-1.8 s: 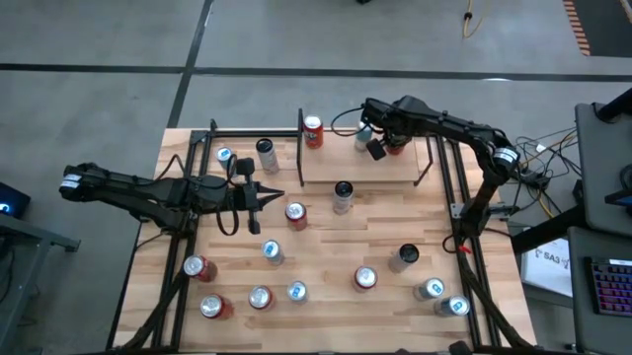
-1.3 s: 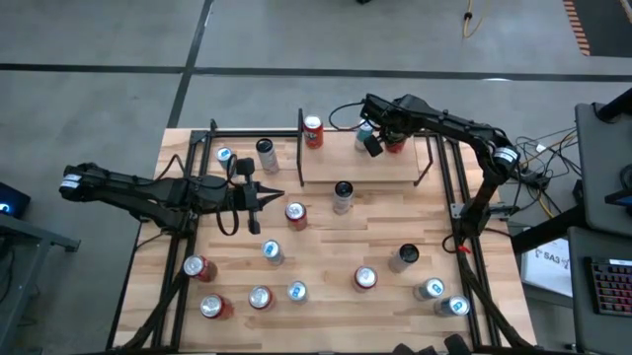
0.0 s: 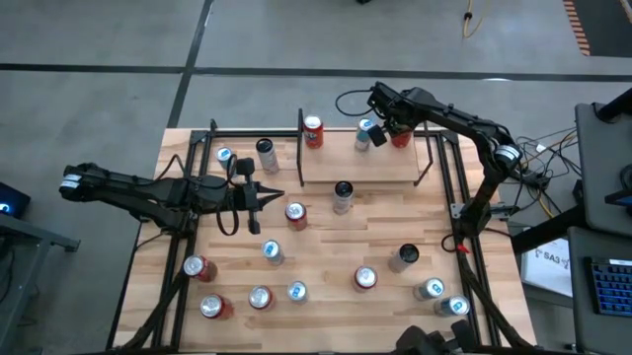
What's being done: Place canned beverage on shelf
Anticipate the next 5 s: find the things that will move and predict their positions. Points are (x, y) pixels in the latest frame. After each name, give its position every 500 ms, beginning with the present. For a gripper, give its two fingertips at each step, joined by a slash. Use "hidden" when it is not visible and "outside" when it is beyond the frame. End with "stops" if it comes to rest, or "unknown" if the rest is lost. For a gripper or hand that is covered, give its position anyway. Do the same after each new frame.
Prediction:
robot's left gripper: (284, 192)/(284, 192) (284, 193)/(284, 193) (284, 193)/(284, 193) (284, 193)/(284, 193) (284, 193)/(284, 193) (284, 193)/(284, 193) (282, 197)/(282, 197) (289, 207)/(289, 207) (293, 224)/(293, 224) (295, 228)/(295, 228) (295, 227)/(295, 230)
robot's right gripper: (395, 129)/(395, 129) (392, 128)/(392, 128) (397, 128)/(397, 128) (398, 129)/(398, 129) (376, 137)/(376, 137) (353, 181)/(353, 181) (354, 204)/(354, 204) (354, 220)/(354, 220) stops

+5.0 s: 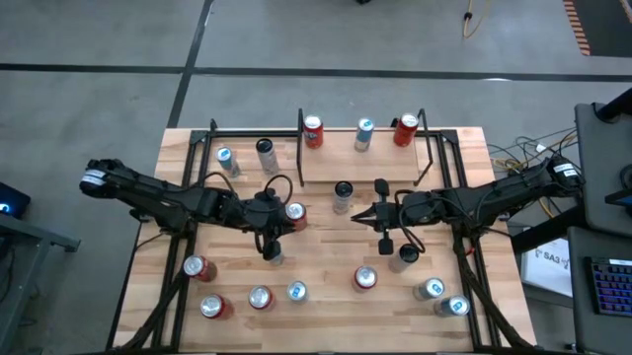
slim blue and silver can: (274, 252) (274, 252) (274, 252) (274, 253) (275, 264) (278, 281) (278, 281) (280, 277) (284, 271) (288, 264) (291, 257)
robot's left gripper: (295, 227)/(295, 230) (287, 220)/(289, 239) (277, 235)/(278, 256) (275, 239)/(277, 260) (274, 238)/(275, 259) (271, 241)/(273, 262) (269, 250)/(268, 271) (265, 251)/(262, 271) (264, 251)/(260, 270) (269, 248)/(265, 267) (275, 243)/(270, 261)

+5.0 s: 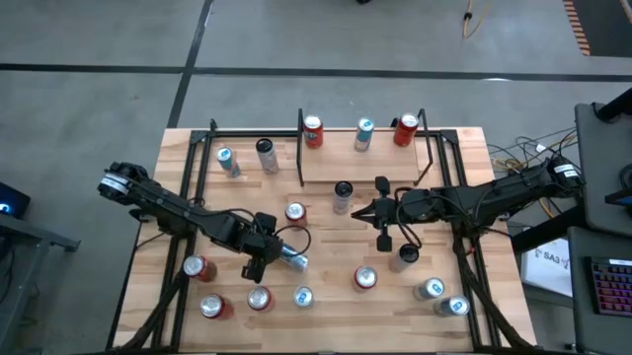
slim blue and silver can: (291, 257) (296, 252) (297, 251) (297, 249) (295, 245) (293, 242) (291, 228) (289, 222) (288, 223) (293, 220) (300, 216)
robot's left gripper: (275, 243)/(270, 261) (280, 241)/(275, 258) (281, 242)/(277, 259) (279, 243)/(276, 257) (273, 237)/(269, 252) (274, 231)/(270, 247) (271, 224)/(268, 240) (267, 214)/(266, 230) (266, 214)/(265, 230) (270, 214)/(270, 230) (272, 212)/(271, 231)
robot's right gripper: (351, 216)/(351, 216) (351, 215)/(351, 215) (351, 213)/(351, 213) (351, 213)/(351, 213) (350, 212)/(350, 212) (343, 213)/(343, 213) (328, 221)/(328, 221) (309, 223)/(309, 220) (301, 232)/(301, 208) (297, 234)/(298, 208) (298, 228)/(299, 213)

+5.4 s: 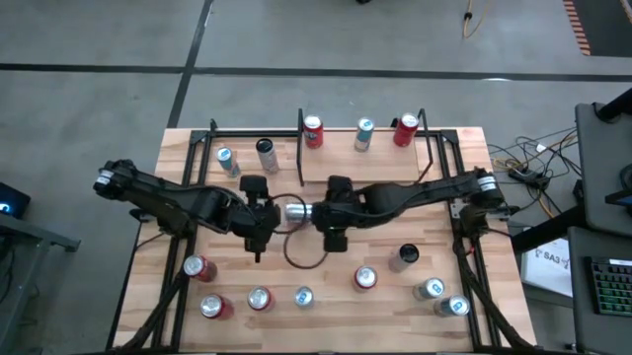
slim blue and silver can: (306, 213) (316, 218) (322, 226) (324, 229) (323, 229) (313, 215) (306, 217) (311, 222) (314, 224) (316, 224) (318, 214)
robot's left gripper: (274, 198)/(274, 221) (292, 196)/(295, 218) (300, 207)/(302, 232) (325, 216)/(327, 241) (330, 219)/(332, 238) (320, 204)/(324, 221) (306, 205)/(310, 221) (313, 211)/(317, 226) (318, 214)/(322, 231) (319, 215)/(323, 233) (316, 209)/(321, 229)
robot's right gripper: (322, 221)/(323, 205) (341, 225)/(345, 209) (329, 231)/(333, 214) (323, 235)/(327, 218) (323, 235)/(327, 218) (322, 234)/(331, 207) (322, 233)/(332, 206) (311, 237)/(321, 210) (307, 228)/(318, 201) (306, 227)/(312, 208) (309, 216)/(314, 200)

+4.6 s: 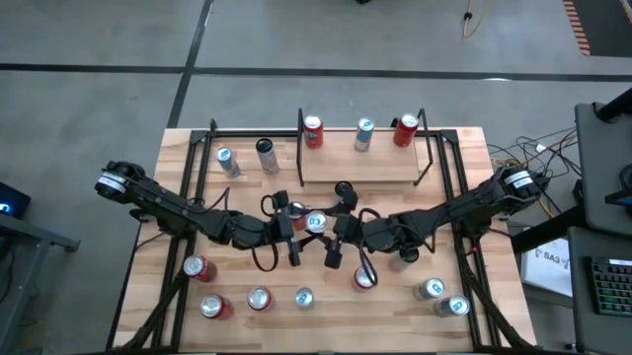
slim blue and silver can: (317, 224) (318, 212) (316, 206) (316, 205) (315, 204) (329, 193) (353, 175) (377, 158) (374, 157) (370, 156) (368, 158)
robot's left gripper: (319, 214)/(323, 233) (314, 205)/(318, 226) (310, 199)/(315, 220) (310, 202)/(315, 223) (309, 200)/(315, 229) (288, 184)/(296, 214) (271, 183)/(276, 216) (258, 170)/(268, 201) (262, 164)/(273, 194) stops
robot's right gripper: (306, 225)/(312, 209) (308, 211)/(314, 195) (306, 207)/(311, 191) (303, 211)/(309, 195) (304, 211)/(309, 194) (316, 178)/(323, 163) (349, 153)/(358, 142) (368, 152)/(378, 147) (366, 149)/(377, 144) (360, 152)/(371, 147) (356, 152)/(371, 145)

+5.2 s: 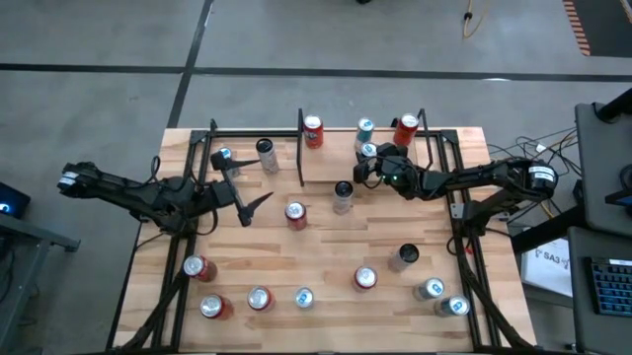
robot's right gripper: (356, 151)/(371, 145) (360, 143)/(376, 136) (361, 146)/(375, 137) (372, 160)/(380, 155) (371, 164)/(372, 164) (375, 152)/(375, 152) (369, 161)/(369, 161) (370, 155)/(371, 155) (365, 156)/(365, 156) (364, 152)/(364, 152) (354, 174)/(354, 174)

